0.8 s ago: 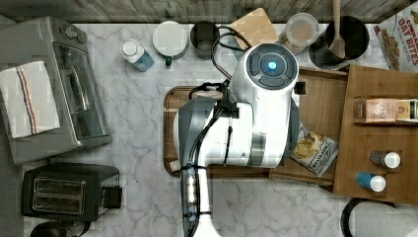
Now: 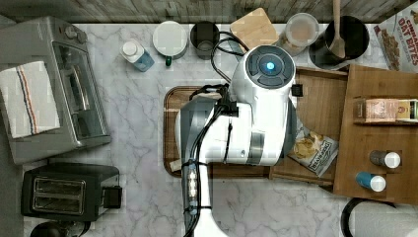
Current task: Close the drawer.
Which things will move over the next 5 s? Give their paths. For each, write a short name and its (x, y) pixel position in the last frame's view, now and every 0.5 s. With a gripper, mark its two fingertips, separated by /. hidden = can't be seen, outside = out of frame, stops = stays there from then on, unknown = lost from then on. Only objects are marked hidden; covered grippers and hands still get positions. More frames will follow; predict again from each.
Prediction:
wooden drawer: (312, 124) (312, 124) (312, 124) (312, 124) (312, 124) (312, 124) (323, 126) (346, 128) (366, 130) stops
gray chip bag: (308, 147) (308, 147) (308, 147) (308, 147) (308, 147) (308, 147) (319, 148) hidden hidden hidden hidden
gripper: (241, 115)/(236, 111) (246, 102)/(240, 99) (251, 101)/(246, 99) (247, 104)/(242, 102) (246, 113)/(242, 111) (251, 114)/(246, 113) (265, 115)/(260, 115) (288, 120)/(283, 120) (318, 123)/(313, 123) stops

